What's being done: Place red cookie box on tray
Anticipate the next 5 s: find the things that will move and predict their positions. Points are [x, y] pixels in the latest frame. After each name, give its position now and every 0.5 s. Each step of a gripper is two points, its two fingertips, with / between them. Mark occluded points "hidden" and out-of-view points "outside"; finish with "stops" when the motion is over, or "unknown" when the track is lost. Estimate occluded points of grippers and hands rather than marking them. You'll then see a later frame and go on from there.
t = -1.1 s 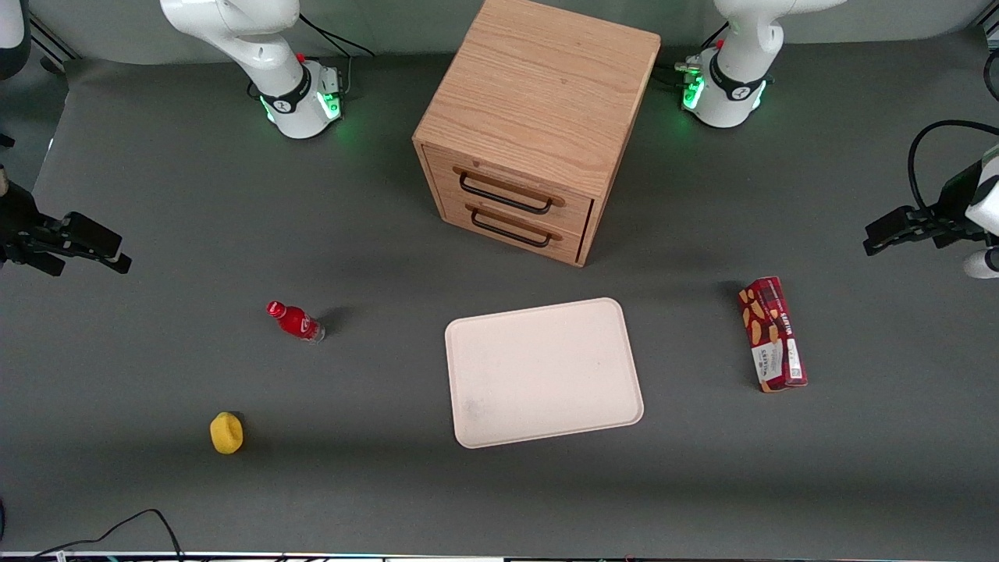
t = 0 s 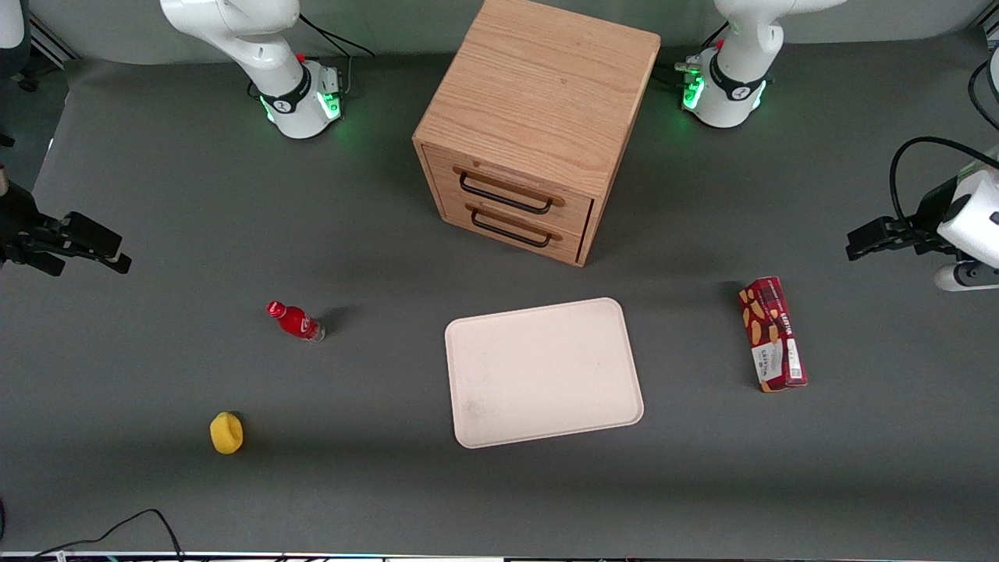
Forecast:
red cookie box: [773, 334] [773, 334] [773, 334] [768, 336] [757, 341] [699, 345] [617, 351] [609, 356] stops
gripper: [851, 255]/[913, 250] [841, 257]/[902, 252] [796, 296]/[849, 293] [760, 334]/[803, 333] [768, 347]/[781, 347] [709, 361]/[712, 361] [617, 365]/[620, 364] [611, 369]/[629, 365] [662, 352]/[714, 339] [800, 300]/[861, 292] [861, 226]/[929, 221]

